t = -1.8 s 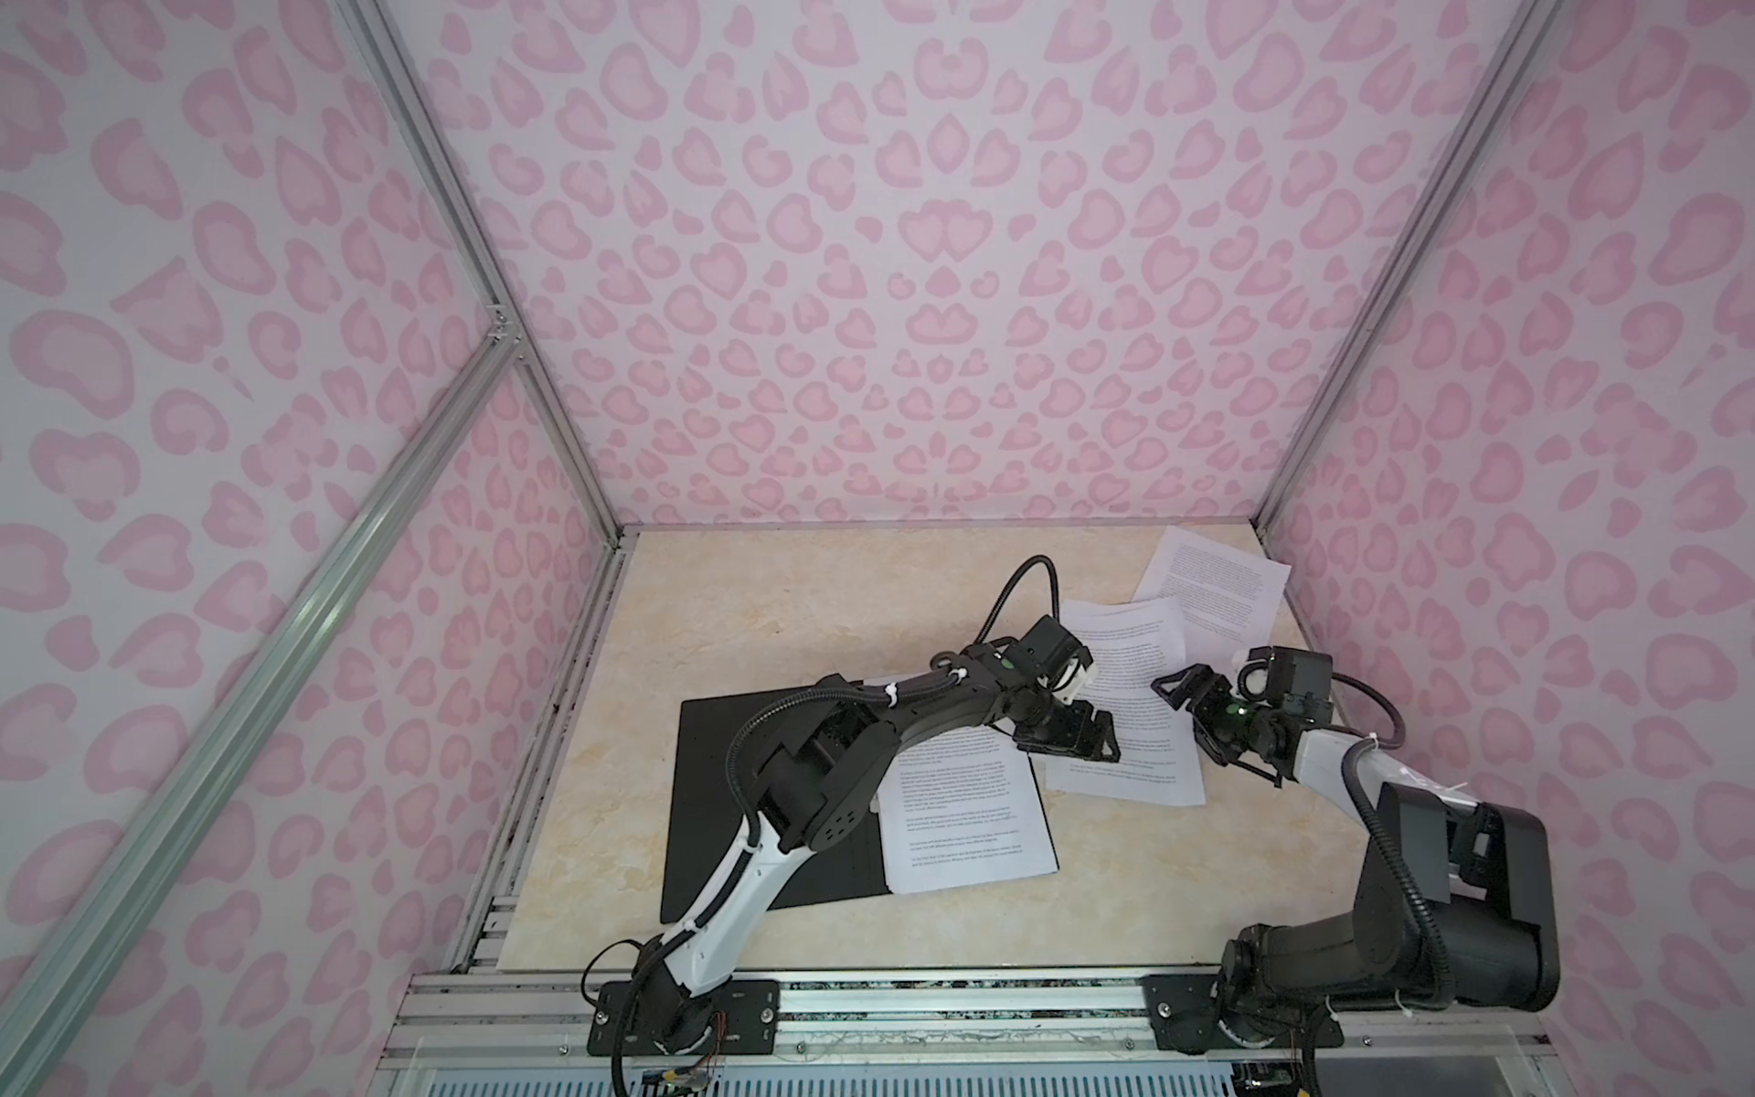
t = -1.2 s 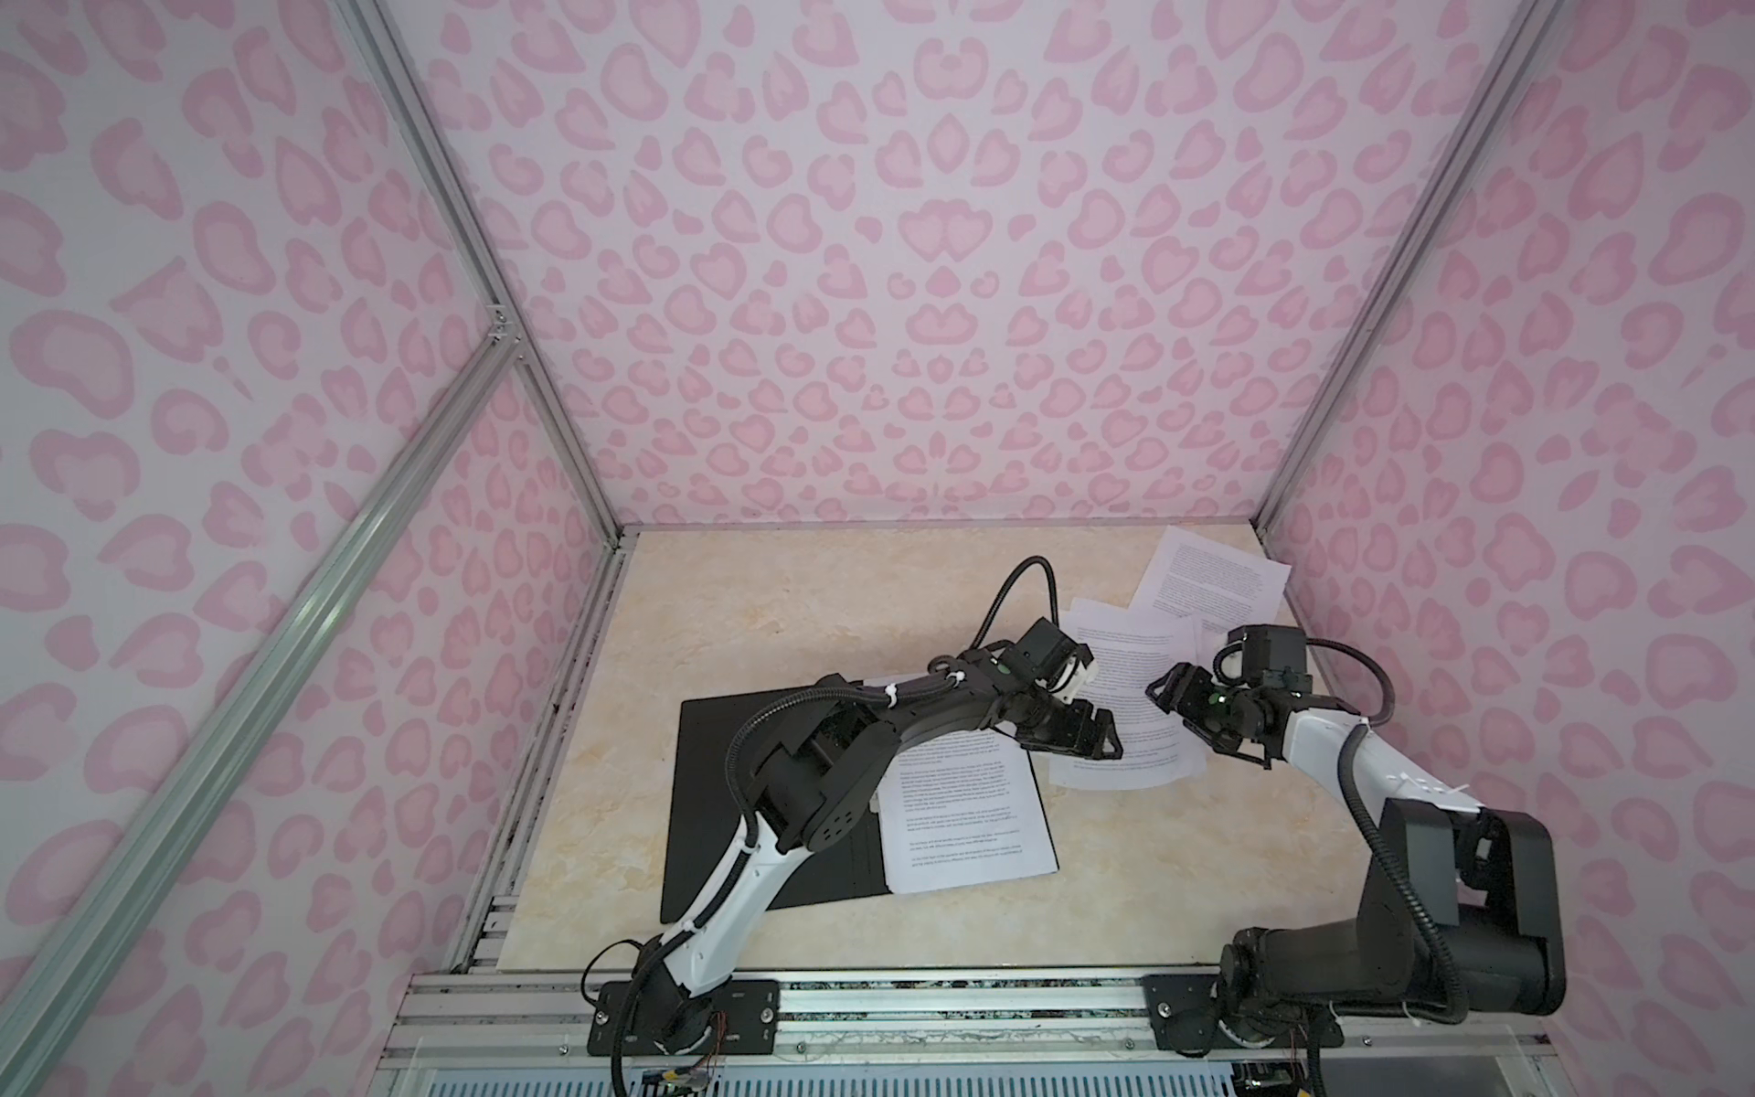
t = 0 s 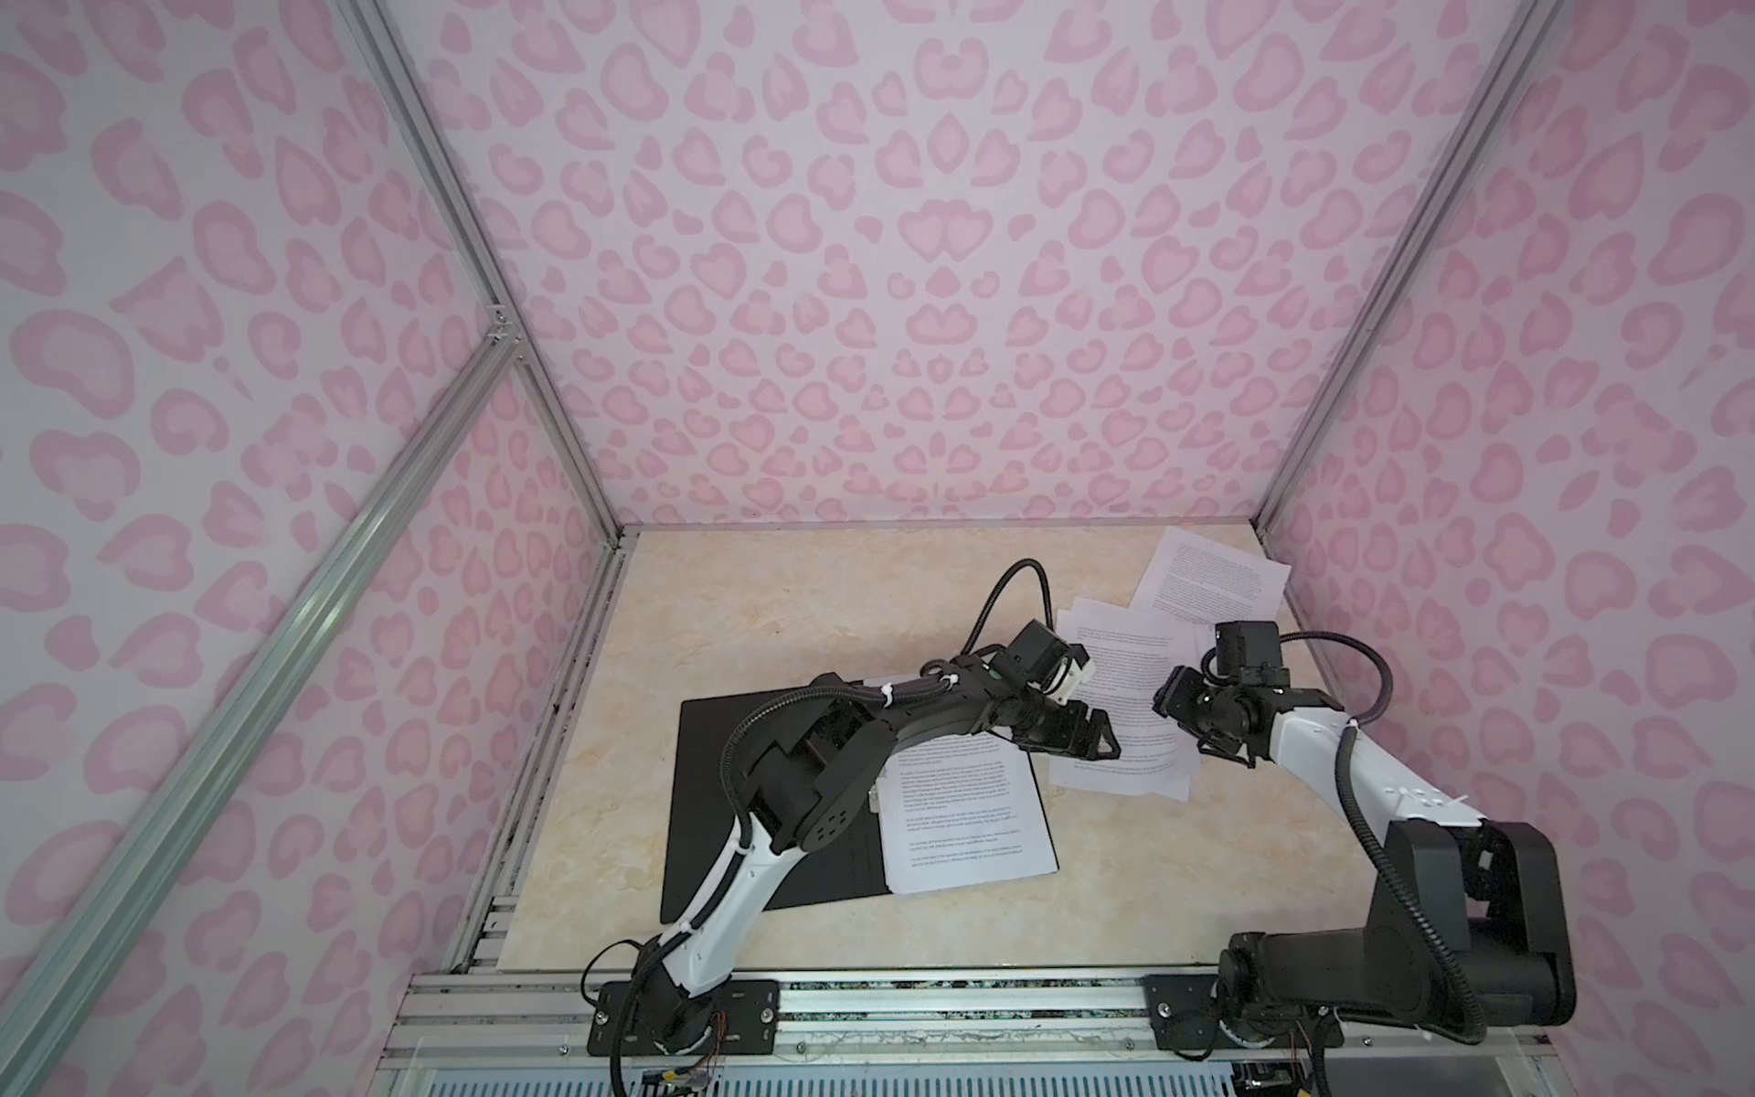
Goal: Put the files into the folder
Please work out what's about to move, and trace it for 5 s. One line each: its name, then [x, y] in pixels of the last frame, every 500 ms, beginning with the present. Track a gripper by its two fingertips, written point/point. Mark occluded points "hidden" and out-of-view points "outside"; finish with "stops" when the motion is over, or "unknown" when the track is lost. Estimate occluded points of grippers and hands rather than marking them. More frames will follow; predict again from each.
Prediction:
fully printed paper sheet: [1127, 699] [1130, 702] [1122, 697] [1123, 683] [1120, 639] [1026, 633] [986, 743] [972, 765] [966, 770] stops
robot's left gripper: [1066, 753]/[1113, 760] [1067, 752]/[1114, 758] [1067, 748]/[1114, 754] [1097, 678]/[1147, 691] [993, 565]/[1061, 613] [800, 647]/[880, 659] [739, 728]/[819, 739] [753, 735]/[831, 750] stops
robot's right gripper: [1156, 696]/[1193, 719] [1177, 699]/[1196, 717] [1174, 693]/[1175, 694] [1182, 677]/[1183, 678] [1154, 624]/[1155, 625] [1009, 622]/[1011, 623] [1034, 719]/[1036, 720] [1030, 750]/[1031, 750] [1021, 757]/[1022, 757] stops

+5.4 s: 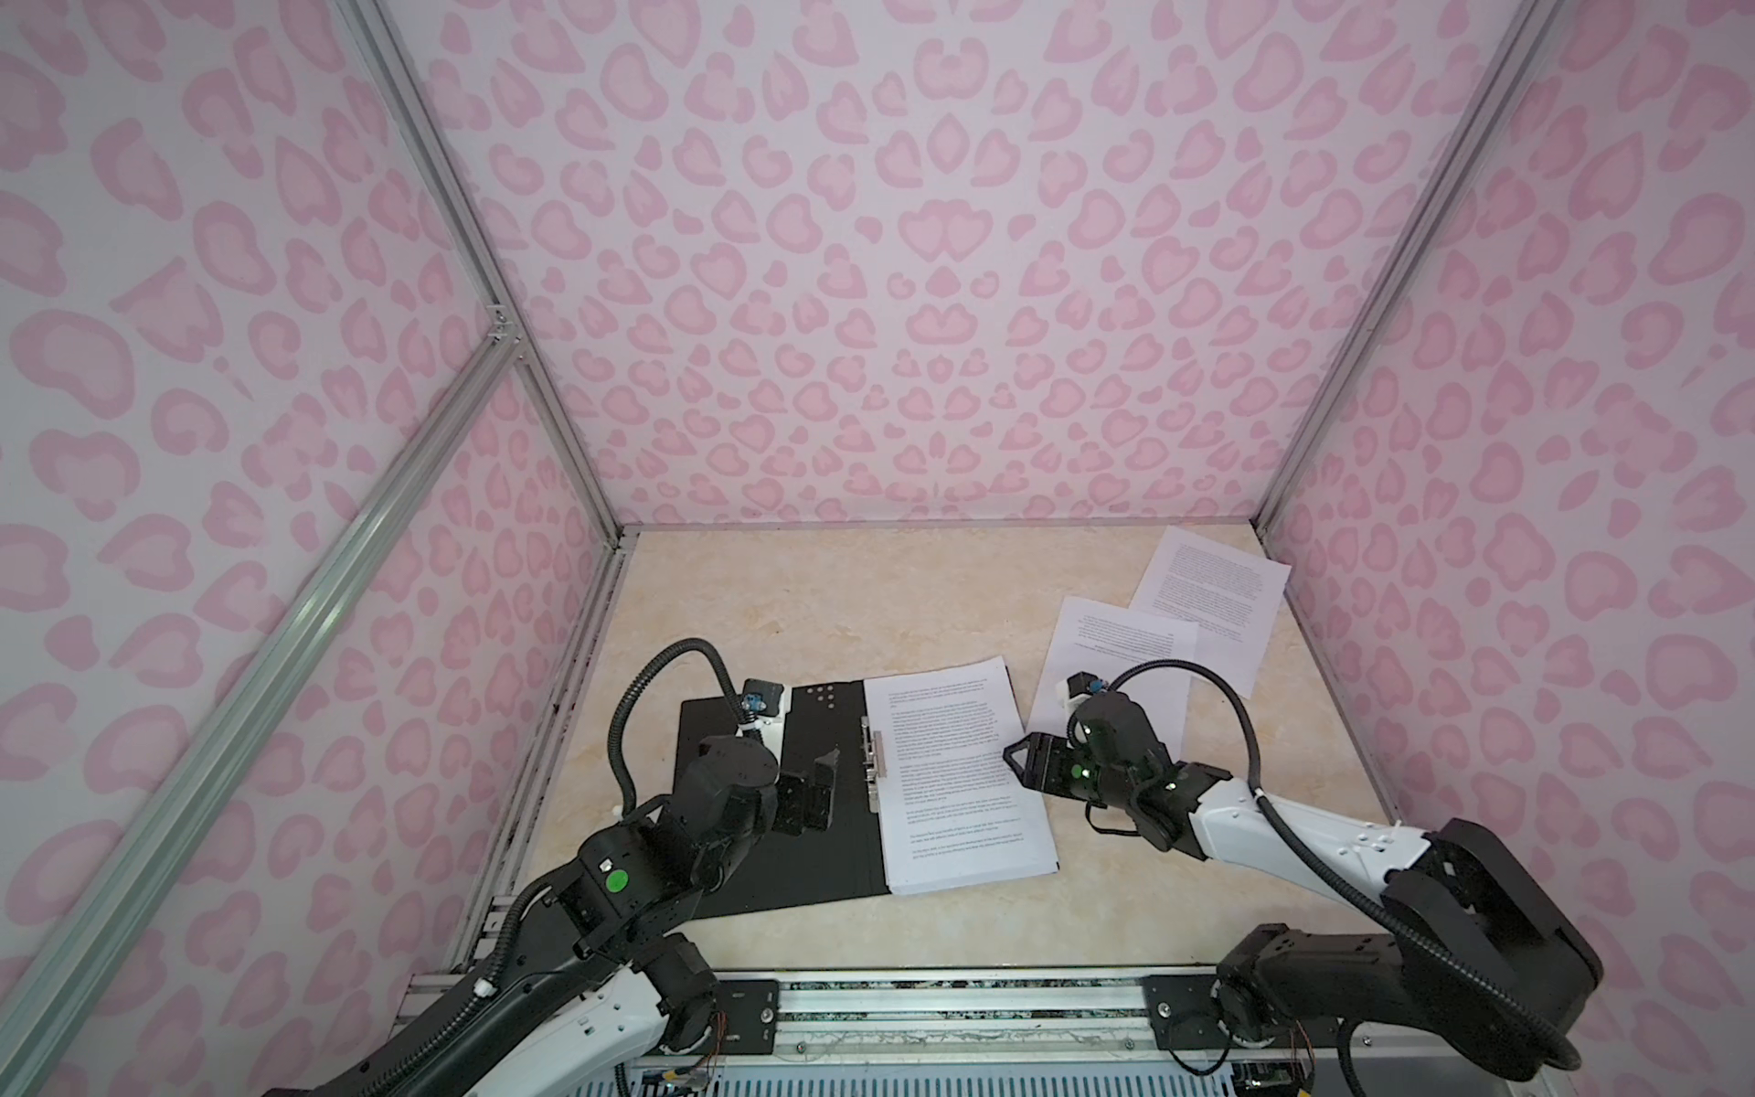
half-printed paper sheet: [1201, 612] [1201, 612] [1201, 612] [1201, 612] [1199, 620] [1198, 632] [1199, 643] stops
robot's left gripper: [759, 737]/[836, 754] [903, 723]/[964, 745] [1047, 721]/[1098, 738] [1058, 736]/[1107, 751] [1058, 736]/[1107, 748] [1059, 736]/[1108, 747] [1062, 735]/[1110, 745] [1064, 733]/[1111, 744] [1062, 731]/[1111, 742] [1099, 640]/[1148, 658] [1087, 587]/[1139, 613]
robot's right gripper: [1005, 752]/[1040, 760] [1147, 673]/[1198, 704] [1175, 629]/[1213, 662] [1173, 594]/[1204, 624] [1162, 603]/[1185, 637] [1176, 635]/[1193, 675] [1183, 661]/[1187, 705] [1174, 684]/[1178, 706] [1165, 701]/[1166, 702] stops

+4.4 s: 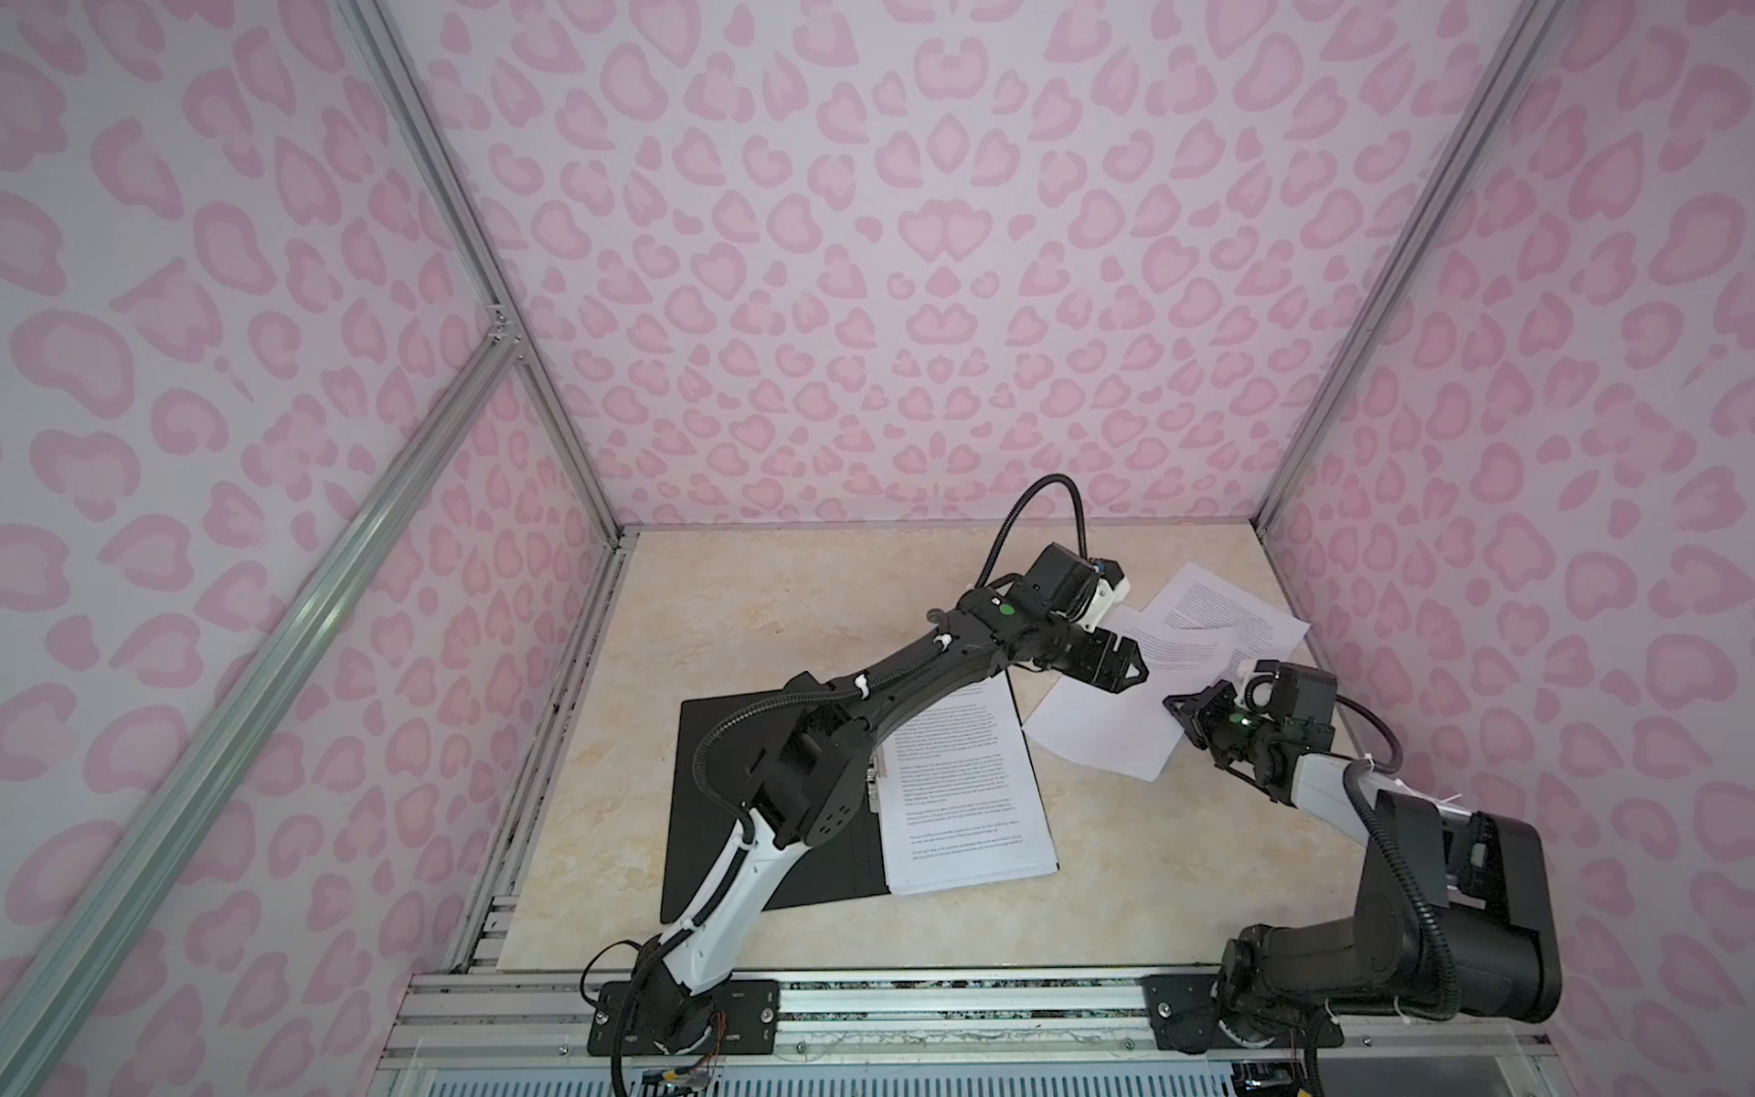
mostly blank paper sheet: [1130, 694] [1127, 690] [1124, 685] [1115, 670] [1099, 636] [1083, 603] [984, 688] [969, 750] [964, 767] stops
robot's left gripper: [1098, 657]/[1147, 674] [1089, 595]/[1140, 619] [1052, 526]/[1114, 567] [912, 593]/[983, 631] [839, 651]/[913, 681] [795, 713]/[869, 733] [776, 729]/[838, 723] stops
robot's right gripper: [1166, 699]/[1167, 701] [1161, 701]/[1161, 703] [1155, 699]/[1156, 700] [1156, 668]/[1157, 670] [1169, 649]/[1170, 651] [1074, 585]/[1076, 586] [1005, 652]/[1006, 652] [1011, 744]/[1012, 744] [1000, 750]/[1002, 751] [995, 756]/[996, 756] [991, 762]/[992, 762]

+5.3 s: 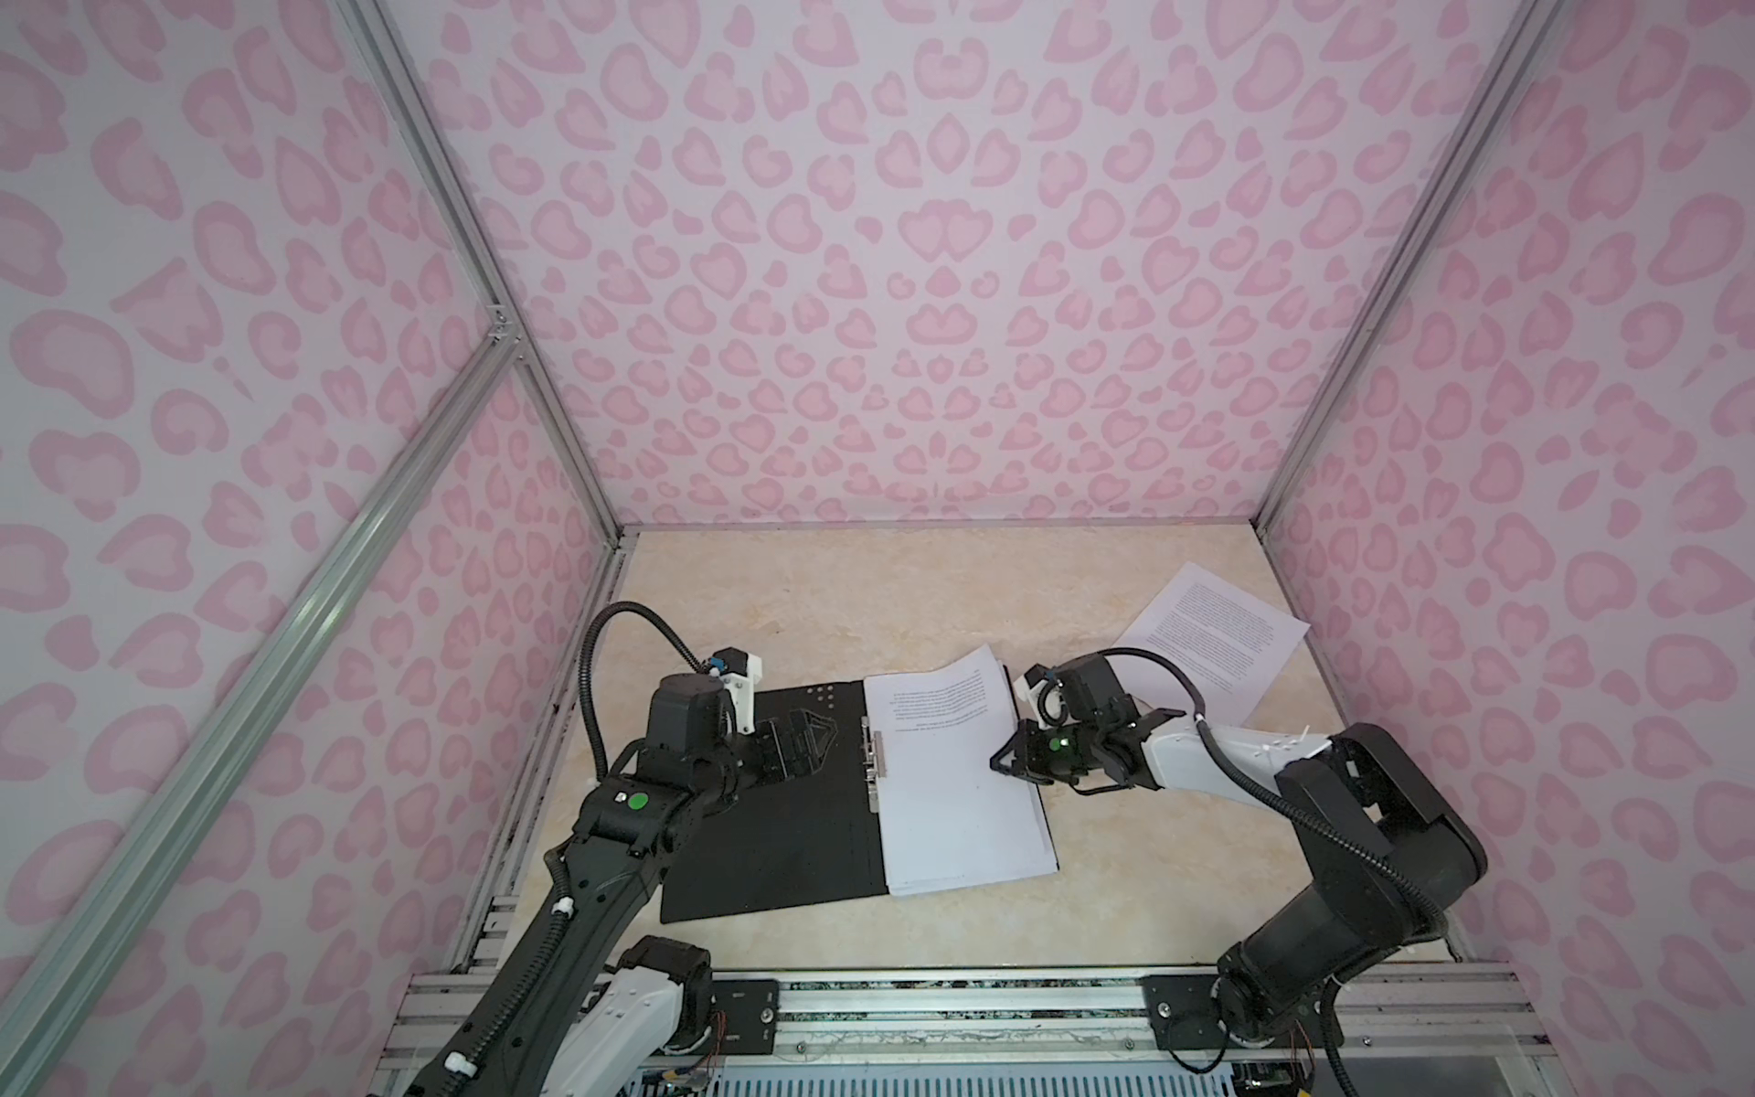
black open folder: [856, 787] [856, 787] [856, 787] [850, 780] [827, 747] [820, 730] stops
mostly blank paper sheet: [960, 771] [960, 773] [958, 773] [951, 766] [925, 735] stops
half-printed paper sheet: [1204, 653] [1204, 653] [1204, 653] [1204, 653] [1204, 653] [1204, 653] [1196, 658] [1159, 705] [1145, 730] [1132, 728] [1113, 727]
robot's left gripper: [775, 739]/[833, 726] [775, 739]/[834, 726] [779, 799]/[834, 771] [801, 775]/[848, 738] [799, 690]/[838, 653] [804, 653]/[845, 620] [851, 682]/[902, 668] [899, 683]/[951, 676] [1061, 726]/[1116, 734] [1076, 753]/[1130, 762] [1040, 748]/[1092, 759]
robot's right gripper: [990, 763]/[992, 764] [990, 754]/[1013, 760] [1007, 756]/[1049, 768] [983, 727]/[1018, 742] [965, 690]/[993, 710] [1063, 626]/[1101, 649] [1099, 645]/[1140, 666] [1072, 731]/[1112, 754] [1181, 623]/[1221, 656] stops

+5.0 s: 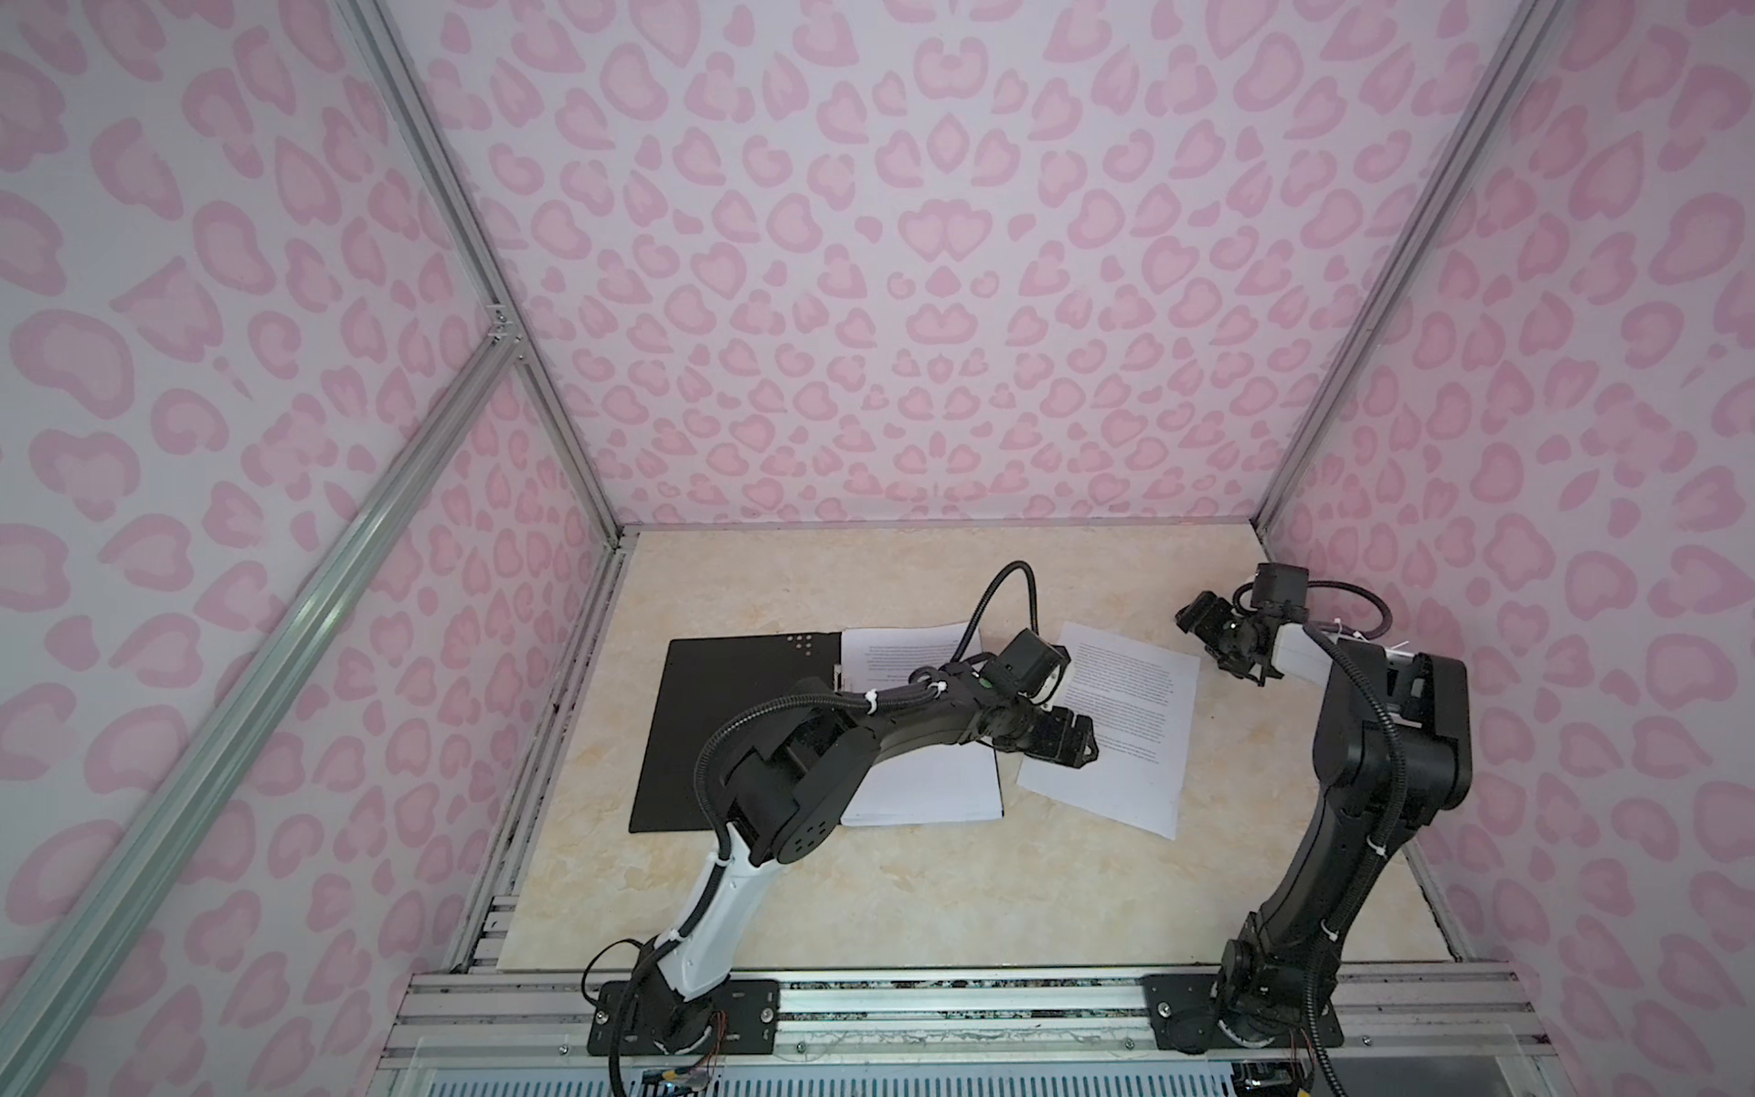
half-printed paper sheet: [1113, 727] [1122, 732] [1119, 740] [1119, 727] [1113, 732] [1138, 732] [1139, 731] [1142, 723] [1163, 688] [1146, 609] [971, 595]
robot's left gripper: [1040, 748]/[1092, 759] [1040, 749]/[1091, 758] [1046, 743]/[1095, 749] [1052, 738]/[1100, 741] [1055, 735]/[1102, 738] [1057, 735]/[1103, 738] [1056, 733]/[1102, 737] [1052, 727]/[1101, 730] [1059, 638]/[1113, 654] [870, 525]/[949, 552] [743, 692]/[819, 693]
robot's right gripper: [1177, 617]/[1212, 648] [1154, 645]/[1184, 678] [1157, 678]/[1176, 726] [1166, 666]/[1178, 717] [1152, 688]/[1171, 742] [1157, 699]/[1180, 748] [1170, 734]/[1176, 749] [1176, 737]/[1176, 738] [1190, 679]/[1191, 680] [1140, 599]/[1141, 599] [977, 592]/[978, 592]

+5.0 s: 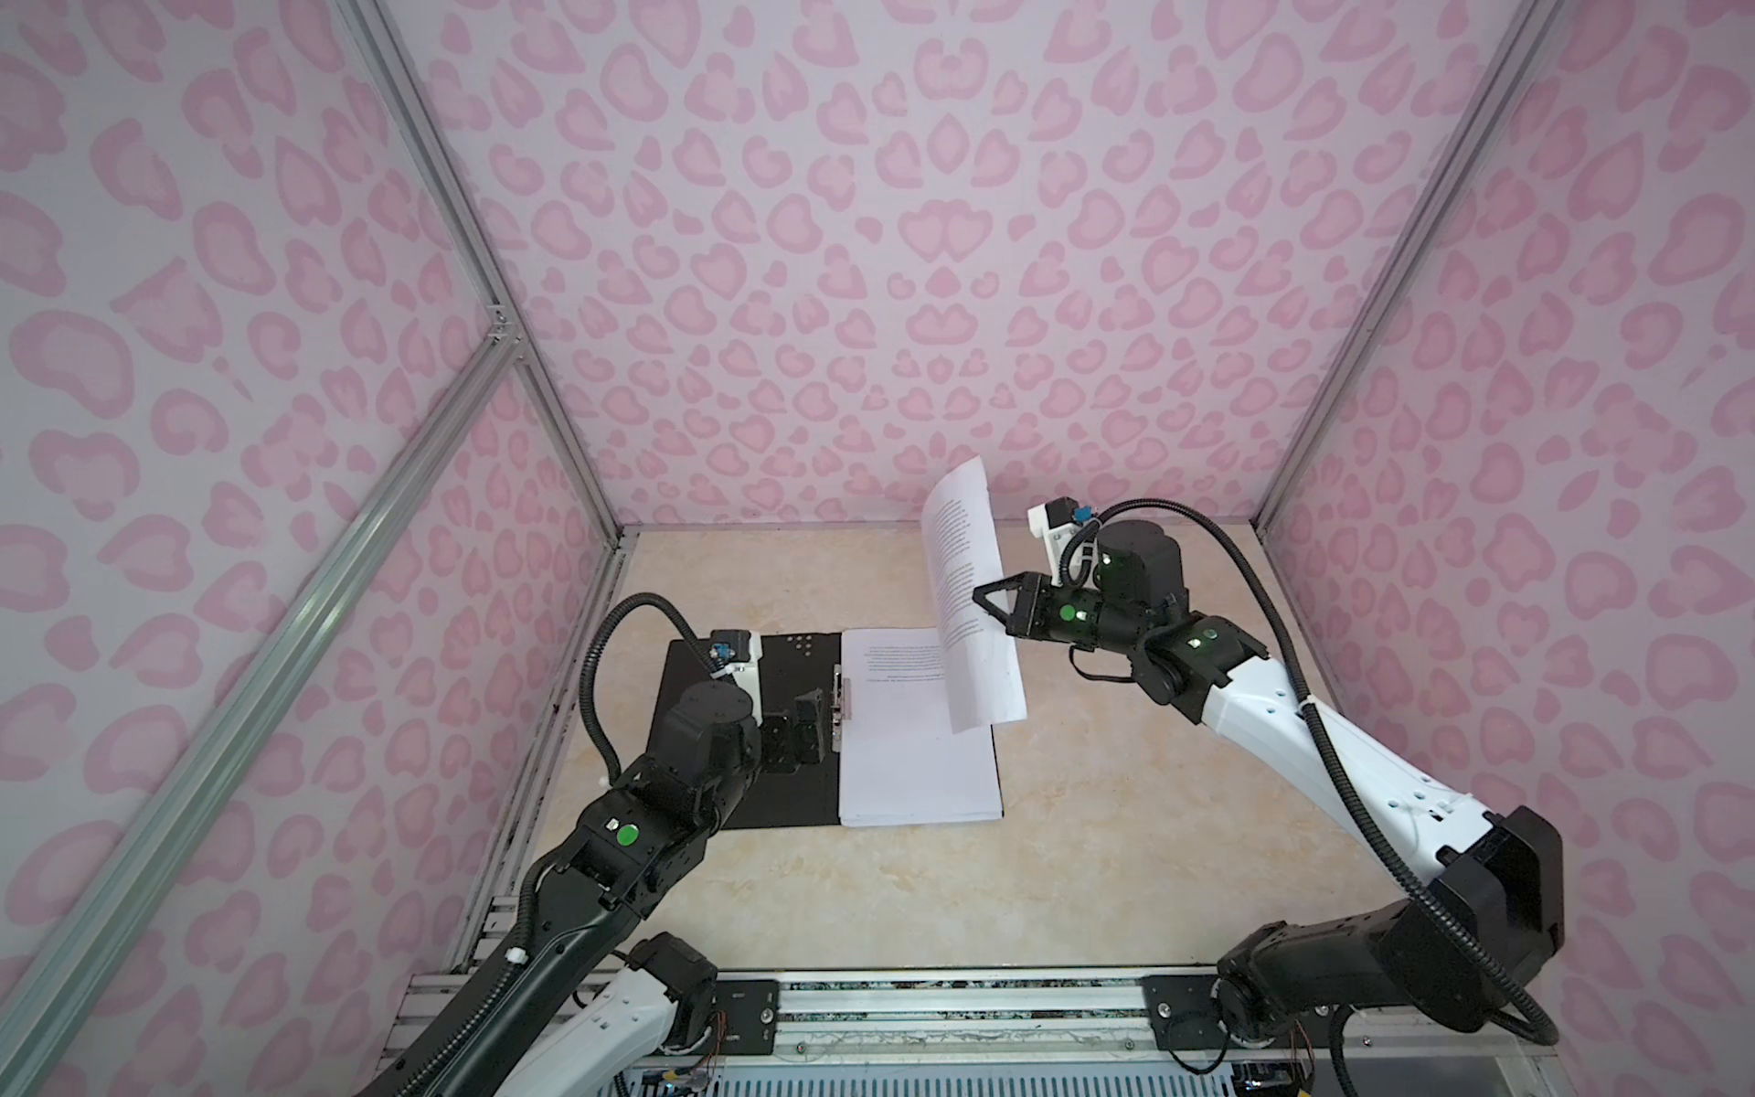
black open folder: [820, 730] [820, 730] [820, 730] [820, 730] [820, 730] [820, 730] [820, 730] [820, 730] [820, 730] [834, 730] [856, 730]
half-printed paper sheet: [971, 595] [932, 702] [923, 713] [916, 721] [916, 721] [917, 722] [919, 724] [919, 724] [919, 724] [933, 724] [954, 724]
robot's left gripper: [743, 692]/[819, 693] [737, 723]/[812, 722] [735, 732]/[810, 731] [736, 735]/[811, 733] [736, 735]/[811, 734] [736, 735]/[811, 734] [706, 723]/[774, 696] [623, 741]/[670, 687] [624, 707]/[669, 660] [661, 699]/[703, 656] [726, 710]/[773, 673]
robot's right gripper: [977, 592]/[978, 592] [978, 678]/[979, 678] [970, 692]/[971, 692] [956, 701]/[958, 701] [952, 704]/[954, 705] [951, 707]/[957, 710] [960, 696]/[991, 715] [971, 689]/[1016, 709] [968, 687]/[1008, 707] [976, 674]/[1010, 697] [1023, 669]/[1056, 697]

